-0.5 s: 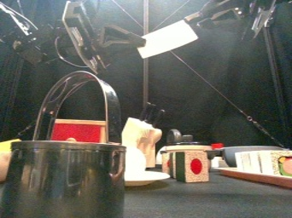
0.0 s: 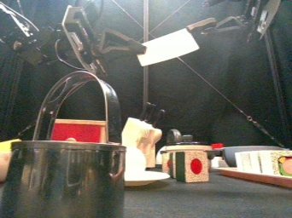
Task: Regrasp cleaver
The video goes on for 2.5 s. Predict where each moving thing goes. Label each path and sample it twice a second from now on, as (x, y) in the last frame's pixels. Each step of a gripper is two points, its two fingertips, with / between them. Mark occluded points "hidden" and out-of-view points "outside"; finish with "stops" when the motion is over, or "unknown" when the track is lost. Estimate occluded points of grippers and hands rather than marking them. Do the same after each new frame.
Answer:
toy cleaver with black handle: (173, 45) (172, 55) (181, 71) (191, 81) (203, 86) (214, 90)
left gripper: (146, 49)/(144, 51) (145, 58)/(143, 59) (154, 72)/(152, 73) (164, 80)/(162, 81) (176, 85)/(174, 85) (188, 89)/(185, 90)
right gripper: (203, 5)/(201, 33) (218, 45)/(229, 64) (226, 54)/(234, 66) (232, 62)/(238, 71) (236, 70)/(241, 77) (240, 77)/(245, 83)

